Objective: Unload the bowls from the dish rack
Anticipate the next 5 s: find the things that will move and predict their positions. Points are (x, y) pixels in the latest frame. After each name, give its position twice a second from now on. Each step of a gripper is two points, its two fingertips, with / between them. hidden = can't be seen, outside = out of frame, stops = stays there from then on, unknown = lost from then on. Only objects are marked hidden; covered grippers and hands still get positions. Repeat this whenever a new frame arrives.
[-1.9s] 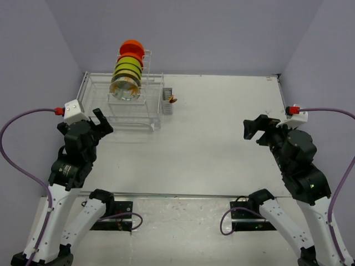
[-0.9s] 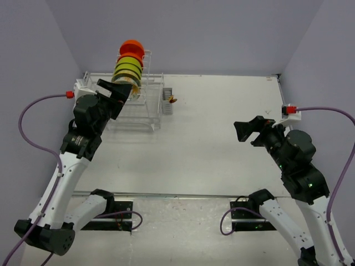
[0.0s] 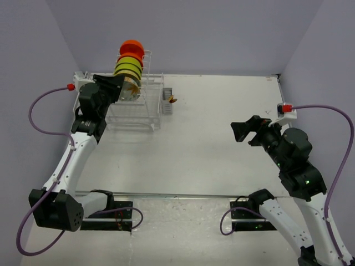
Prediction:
white bowl with orange flower: (125, 89) (125, 89) (125, 87) (122, 85) (120, 83) (124, 82) (191, 97) (211, 128) (209, 128) (210, 102) (206, 90)
robot's left gripper: (121, 83)/(123, 77) (123, 80)/(123, 77) (124, 80)/(124, 79) (121, 81)/(121, 81) (120, 80)/(120, 80) (124, 82)/(124, 82) (195, 102)/(195, 102) (211, 145)/(211, 145) (207, 143)/(207, 143) (196, 120)/(206, 141) (160, 89)/(184, 95)
robot's right gripper: (232, 122)/(251, 123) (233, 122)/(252, 123) (233, 122)/(252, 124) (231, 122)/(250, 123) (227, 120)/(247, 121) (226, 116)/(245, 117) (230, 96)/(251, 98) (216, 107)/(234, 107) (215, 126)/(219, 126) (222, 109)/(222, 109) (215, 92)/(215, 92)

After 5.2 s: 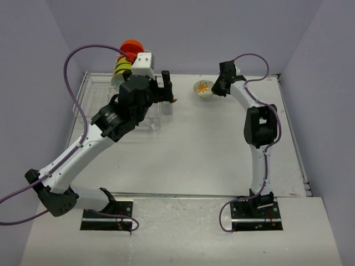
yellow and blue patterned bowl: (126, 82) hidden (126, 82) (126, 82) (126, 82) (126, 82) (126, 81) (123, 79) (124, 81) (129, 76) (163, 85)
robot's left gripper: (147, 83)/(171, 83) (125, 76)/(147, 69) (123, 84)/(140, 70) (120, 82)/(125, 67) (120, 77)/(123, 69) (123, 73)/(124, 71) (125, 74)/(126, 73) (123, 76)/(123, 76) (125, 77)/(125, 77) (124, 75)/(124, 74) (178, 77)/(178, 77)
robot's right gripper: (214, 92)/(215, 93) (213, 99)/(215, 100) (218, 84)/(233, 94) (222, 95)/(238, 104) (226, 96)/(241, 103) (223, 99)/(237, 105) (223, 99)/(237, 104) (223, 98)/(237, 104) (224, 98)/(237, 104) (224, 98)/(237, 104) (226, 81)/(243, 86)

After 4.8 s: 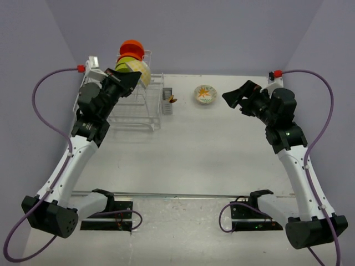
yellow and blue patterned bowl: (138, 74) (192, 97) (210, 113) (213, 112) (210, 99) (205, 88) (204, 91) stops
robot's left gripper: (140, 73)/(140, 72) (203, 102)/(203, 102) (216, 123)/(216, 123) (216, 121)/(218, 126) (164, 86)/(187, 98) (112, 90)/(140, 91) (121, 96)/(147, 97) (121, 93)/(146, 90) (116, 80)/(130, 65) (125, 73)/(129, 64) (126, 69)/(127, 65)
robot's right gripper: (224, 94)/(238, 100) (226, 90)/(243, 93) (217, 105)/(232, 107) (220, 114)/(220, 114) (222, 88)/(222, 88) (212, 90)/(213, 91) (210, 90)/(213, 91) (210, 87)/(218, 89) (216, 84)/(232, 90) (217, 104)/(230, 108) (221, 106)/(234, 109)

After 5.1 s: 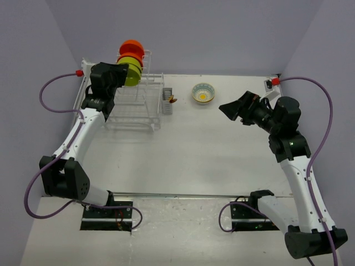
lime green bowl: (128, 75) (126, 74) (124, 72) (155, 58) (207, 108) (210, 121) (209, 112) (208, 111) (208, 113) (211, 113) (228, 101)
robot's left gripper: (126, 67)/(126, 65) (129, 67)/(129, 67) (125, 64)/(125, 64) (155, 58)/(155, 58) (211, 120)/(211, 120) (211, 133)/(211, 133) (208, 124)/(208, 124) (207, 124)/(207, 124) (209, 127)/(209, 127) (211, 124)/(211, 126) (179, 92)/(197, 109)
robot's right gripper: (221, 106)/(234, 109) (222, 107)/(236, 109) (223, 107)/(236, 109) (225, 97)/(239, 100) (224, 97)/(241, 101) (221, 113)/(222, 113) (218, 113)/(221, 113) (217, 103)/(226, 104) (212, 105)/(221, 105) (216, 114)/(217, 114) (238, 104)/(238, 104)

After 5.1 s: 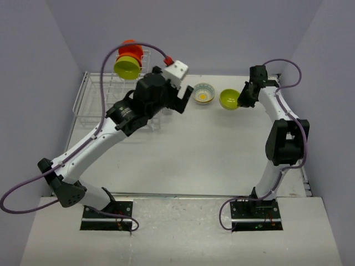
lime green bowl: (127, 68) (127, 68) (127, 68) (127, 68) (127, 68) (127, 68) (125, 67) (123, 64) (175, 69) (211, 117) (214, 126)
robot's left gripper: (167, 84)/(188, 97) (126, 77)/(150, 70) (121, 72)/(139, 58) (118, 64)/(124, 50) (124, 62)/(126, 54) (131, 59)/(131, 59) (130, 60)/(130, 60) (126, 56)/(126, 56) (162, 64)/(162, 64) (210, 129)/(210, 129) (211, 138)/(211, 138)
robot's right gripper: (239, 105)/(239, 105) (237, 106)/(240, 108) (238, 99)/(253, 109) (232, 103)/(243, 113) (235, 103)/(247, 110) (238, 104)/(252, 111) (239, 103)/(253, 109) (239, 104)/(253, 110) (241, 97)/(255, 103) (226, 98)/(244, 103) (217, 114)/(233, 115)

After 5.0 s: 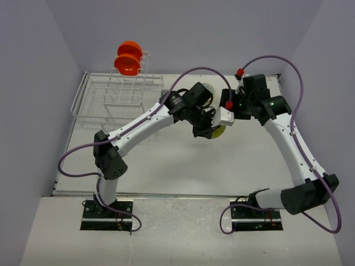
lime green bowl: (214, 126) (216, 127) (215, 125) (219, 115) (229, 99) (232, 94) (233, 97) stops
robot's left gripper: (211, 138)/(211, 138) (213, 139)/(213, 139) (210, 135)/(210, 135) (209, 126)/(209, 137) (175, 96)/(192, 114) (143, 91)/(166, 94) (145, 92)/(168, 95) (137, 91)/(159, 89) (112, 76)/(127, 61) (124, 66)/(129, 48) (124, 60)/(127, 48)
robot's right gripper: (217, 114)/(233, 115) (216, 120)/(224, 120) (214, 123)/(222, 123) (218, 122)/(219, 122) (240, 106)/(241, 106) (239, 98)/(240, 98) (242, 98)/(244, 99) (237, 97)/(246, 101) (241, 90)/(257, 100) (228, 103)/(240, 110) (231, 105)/(243, 109)

